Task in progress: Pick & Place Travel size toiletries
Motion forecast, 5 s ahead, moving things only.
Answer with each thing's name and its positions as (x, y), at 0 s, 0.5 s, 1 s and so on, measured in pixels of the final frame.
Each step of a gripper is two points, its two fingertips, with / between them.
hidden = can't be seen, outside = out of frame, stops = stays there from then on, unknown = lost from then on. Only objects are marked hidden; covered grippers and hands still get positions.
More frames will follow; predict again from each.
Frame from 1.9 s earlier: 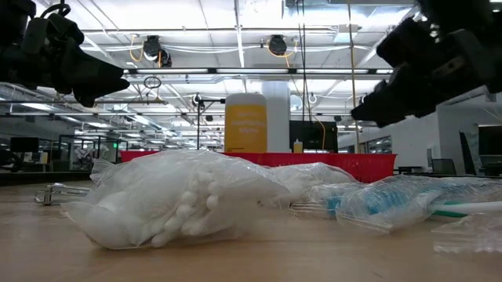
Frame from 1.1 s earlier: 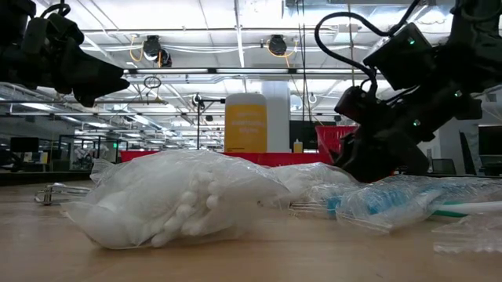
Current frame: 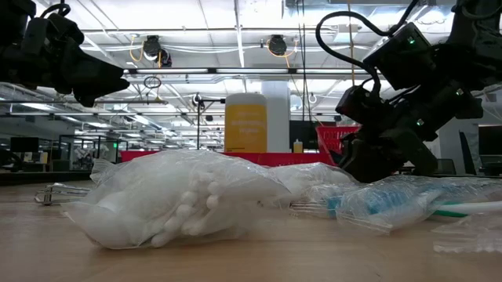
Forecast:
dark blue toothbrush: hidden (293, 152) (317, 137) (340, 122) (349, 130) (353, 139) hidden hidden hidden hidden hidden
red plastic basket: (353, 149) (356, 170) (356, 170) (356, 170) (356, 170) (356, 170) (356, 170) (356, 170) (356, 170) (356, 170) (351, 170)
robot's right gripper: (337, 190)/(336, 189) (333, 149)/(332, 149) (339, 100)/(338, 100) (365, 116)/(366, 116) (377, 136)/(378, 136) (377, 139)/(378, 138) (376, 139)/(379, 139) (374, 130)/(379, 129) (399, 142)/(399, 142) (383, 155)/(383, 155) (374, 150)/(374, 150)

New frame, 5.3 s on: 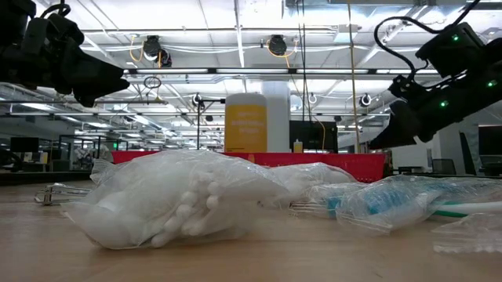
wrapped blue and white toothbrush: (412, 200) (412, 200) (412, 200) (412, 200) (410, 199) (404, 156) (396, 86) (369, 59) (331, 61) (307, 50) (309, 40)
robot's left gripper: (131, 84)/(126, 73) (131, 84)/(126, 73) (131, 84)/(126, 73) (131, 84)/(126, 73) (131, 84)/(126, 73) (131, 84)/(126, 73) (131, 84)/(126, 73) (131, 84)/(126, 73) (131, 84)/(126, 73) (133, 58)/(128, 51) (132, 50)/(125, 34)
robot's right gripper: (372, 141)/(372, 141) (365, 114)/(365, 114) (403, 92)/(400, 94) (452, 120)/(418, 128) (473, 174)/(433, 173) (462, 180)/(446, 179) (445, 119)/(441, 120) (379, 71)/(378, 71) (346, 86)/(346, 87) (342, 68)/(342, 68) (344, 59)/(343, 59)

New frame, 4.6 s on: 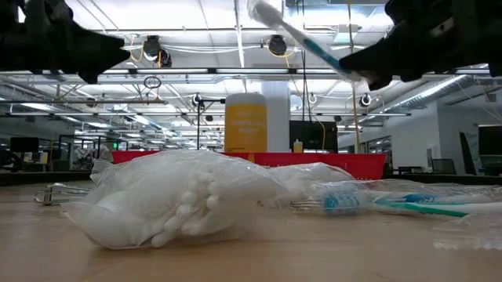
wrapped blue and white toothbrush: (307, 43) (309, 39) (317, 20) (324, 2) (324, 1) (313, 5) (249, 34) (187, 84) (157, 131) (162, 142) (167, 153)
robot's left gripper: (132, 52)/(126, 41) (134, 54)/(127, 37) (162, 29)/(151, 11) outside outside outside (260, 13)/(260, 12) (175, 88)/(175, 88) (158, 125)/(160, 125) (162, 130)/(173, 127) (156, 129)/(180, 126)
robot's right gripper: (343, 61)/(342, 61) (344, 59)/(343, 59) (342, 50)/(342, 51) (341, 11)/(340, 12) (341, 5)/(340, 6) (340, 13)/(338, 15) (342, 40)/(334, 50) (342, 42)/(335, 53) (342, 44)/(335, 54) (342, 44)/(335, 54) (349, 46)/(339, 57)

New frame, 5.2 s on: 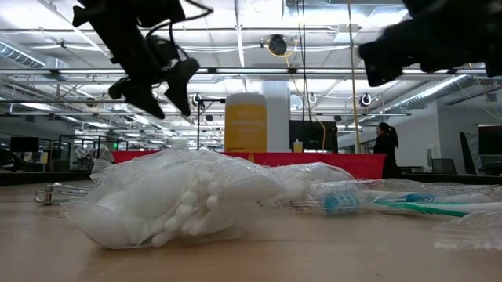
wrapped blue and white toothbrush: (396, 197) (396, 197) (396, 197) (394, 171) (387, 106) (360, 47) (363, 23) (380, 6) (380, 6) (379, 7) (374, 11)
wrapped white toothbrush: (482, 233) (482, 233) (480, 230) (474, 224) (466, 220) stops
robot's left gripper: (170, 118)/(193, 114) (209, 81)/(228, 71) (213, 83)/(231, 70) (214, 83)/(232, 69) (217, 83)/(235, 68) (226, 86)/(242, 69) (279, 60)/(291, 39) (325, 11)/outside (363, 4)/outside (360, 12)/outside (363, 9)/outside
robot's right gripper: (391, 37)/(366, 52) (450, 133)/(418, 137) (463, 202)/(423, 195) (450, 217)/(446, 216) (417, 121)/(415, 121) (372, 58)/(371, 58) (380, 18)/(378, 19) (383, 19)/(381, 20) (383, 20)/(381, 21) (383, 20)/(381, 22) (377, 27)/(376, 29)

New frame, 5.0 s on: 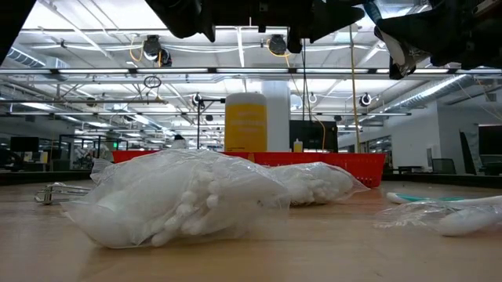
wrapped blue and white toothbrush: (374, 11) (373, 13) (296, 18) (214, 32) (170, 102) (165, 128) (167, 136) (176, 152) (180, 158) stops
robot's left gripper: (363, 9)/outside outside outside (210, 28)/(210, 28) (174, 115)/(175, 115) (168, 137)/(170, 137) (162, 139)/(174, 137) (155, 140)/(177, 136) (203, 107)/(221, 100) (247, 52)/(259, 36) (259, 68)/(271, 53)
robot's right gripper: (377, 27)/(376, 29) (378, 30)/(373, 35) (390, 33)/(365, 57) (390, 37)/(366, 60) (389, 36)/(365, 58) (389, 36)/(365, 58) (389, 36)/(365, 58) (389, 35)/(366, 59) (416, 57)/(381, 78) outside/(450, 140) outside

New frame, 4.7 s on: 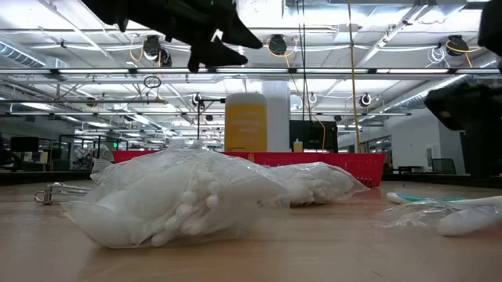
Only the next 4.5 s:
wrapped white toothbrush: (464, 219) (466, 219) (459, 211) (458, 133) (442, 29) (383, 17) (368, 11) (365, 19) (364, 22) (364, 26)
green and white toothbrush: (461, 202) (460, 202) (456, 197) (469, 143) (492, 130) (485, 213) stops
robot's left gripper: (250, 60)/(262, 46) (258, 68)/(271, 53) (258, 70)/(270, 55) (257, 74)/(269, 59) (256, 76)/(269, 61) (256, 75)/(269, 60) (283, 23)/(293, 3) (345, 2)/outside (360, 1)/outside (365, 4)/(367, 1)
robot's right gripper: outside/(478, 173) outside outside outside outside/(487, 25) (382, 34)/(377, 36) (372, 44)/(370, 47) (372, 50)/(370, 53) (372, 51)/(370, 53) (372, 54)/(369, 58)

